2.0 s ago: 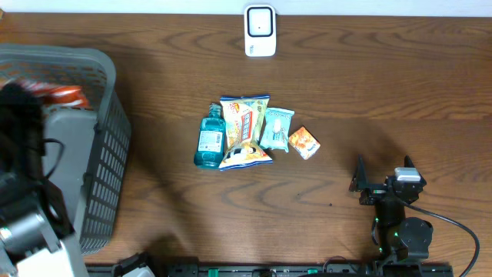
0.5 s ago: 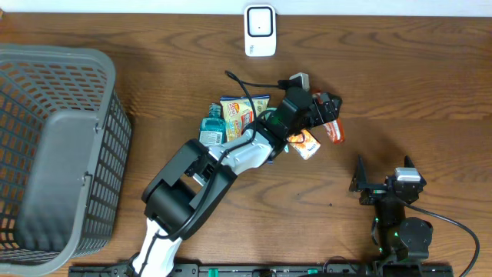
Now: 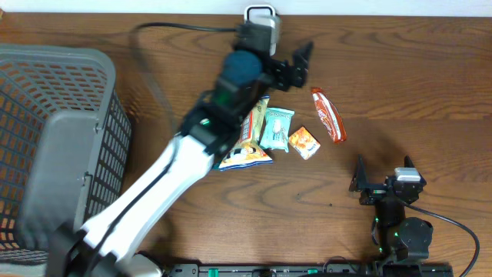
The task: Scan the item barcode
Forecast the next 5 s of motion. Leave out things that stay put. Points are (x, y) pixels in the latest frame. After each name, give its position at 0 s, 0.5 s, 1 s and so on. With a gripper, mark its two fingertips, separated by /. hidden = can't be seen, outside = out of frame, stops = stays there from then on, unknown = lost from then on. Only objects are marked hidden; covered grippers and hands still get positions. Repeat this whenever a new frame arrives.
small orange packet: (304, 142) (304, 142) (304, 142) (304, 142) (304, 142) (304, 142) (304, 142) (304, 142) (304, 142) (304, 146) (309, 165)
robot's left gripper: (264, 30)/(306, 39) (170, 17)/(227, 34) (65, 55)/(144, 62) outside/(64, 128) outside/(43, 246) outside/(58, 222) (6, 211)/(63, 209) (12, 208)/(65, 207) (13, 207)/(65, 206) (13, 207)/(65, 206) (21, 203)/(72, 203)
robot's right gripper: (360, 156)/(403, 157) (360, 156)/(403, 157) (360, 156)/(403, 157) (349, 156)/(379, 157) (346, 158)/(358, 159) (336, 156)/(353, 167) (299, 124)/(325, 136) (305, 131)/(319, 144) (307, 141)/(318, 154) (311, 147)/(311, 147) (316, 182)/(316, 182)

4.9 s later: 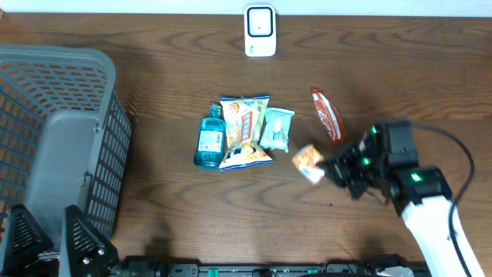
small orange packet: (309, 164) (307, 168) (296, 123) (278, 54) (262, 29) (261, 12) (261, 12) hidden hidden hidden hidden
robot's left gripper: (18, 204)/(70, 205) (33, 200)/(70, 202) (44, 193)/(80, 192) (55, 186)/(90, 181) (71, 175)/(109, 166) (72, 174)/(111, 165) (69, 167)/(121, 173) (100, 158)/(146, 161) (125, 152)/(164, 152) (139, 156)/(175, 156) (145, 168)/(179, 165)
robot's right gripper: (318, 171)/(318, 171) (309, 189)/(309, 189) (315, 120)/(315, 120) (288, 55)/(288, 55) (266, 11)/(266, 11) (267, 13)/(267, 13) outside (490, 51)/(490, 51) outside (490, 102)/outside (381, 60)/(410, 70)

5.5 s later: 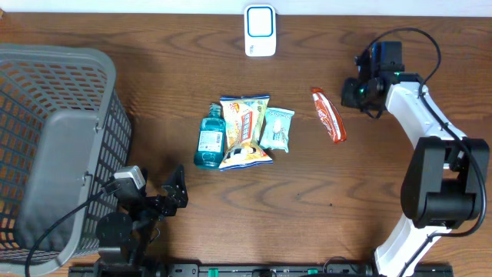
red snack bar: (328, 115) (324, 117) (321, 119) (320, 122) (319, 119) (319, 119) (319, 119) (319, 119) (321, 120) (323, 122) (308, 122)
robot's right gripper: (345, 96)/(347, 97) (344, 133)/(345, 133) (308, 142)/(308, 142) (321, 121)/(321, 121) (311, 117)/(311, 117) (320, 95)/(342, 102) (320, 89)/(344, 98) (308, 101)/(326, 108) (315, 104)/(328, 110) (329, 109)/(329, 109) (317, 97)/(317, 97)

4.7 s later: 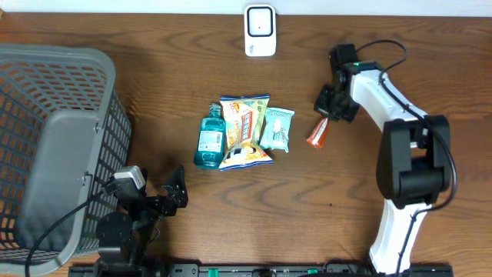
red snack bar: (324, 122) (298, 121) (275, 122) (278, 134) (277, 142) (277, 142) (277, 142) (277, 142) (277, 142) (278, 148) (276, 154)
robot's right gripper: (326, 116)/(326, 116) (292, 96)/(292, 96) (276, 92)/(276, 92) (277, 118)/(277, 118) (266, 134)/(295, 123) (265, 137)/(291, 131) (256, 130)/(279, 126) (270, 100)/(288, 95) (262, 117)/(272, 111) (266, 131)/(272, 127) (270, 142)/(272, 140)

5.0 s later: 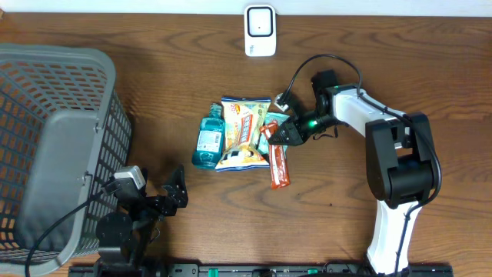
red snack bar: (276, 154) (276, 146) (279, 134) (276, 93) (272, 48) hidden (263, 25) (252, 20) hidden hidden hidden
robot's right gripper: (270, 142)/(272, 140) (268, 144)/(268, 144) (275, 120)/(275, 120) (274, 97)/(274, 97) (269, 34)/(269, 34) outside outside (238, 15)/(238, 15) (325, 2)/(325, 2) (467, 36)/(467, 36) (486, 102)/outside

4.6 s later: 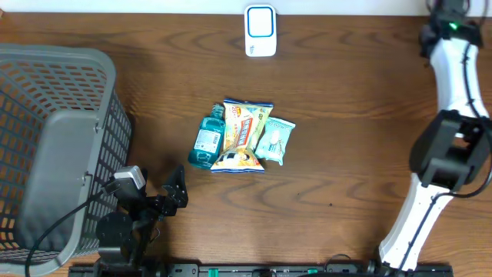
light teal wipes pack: (274, 140) (274, 140) (274, 140) (274, 140) (289, 142) (299, 143) (299, 144) (303, 148) stops
robot's right gripper: (482, 53)/(483, 52) (462, 93)/outside (334, 80)/(370, 93) (265, 126)/(290, 128) (279, 147)/(299, 144) (288, 137)/(311, 131) (282, 136)/(298, 133) (292, 140)/(313, 136) (290, 136)/(321, 131) (286, 133)/(318, 135) (286, 136)/(314, 138)

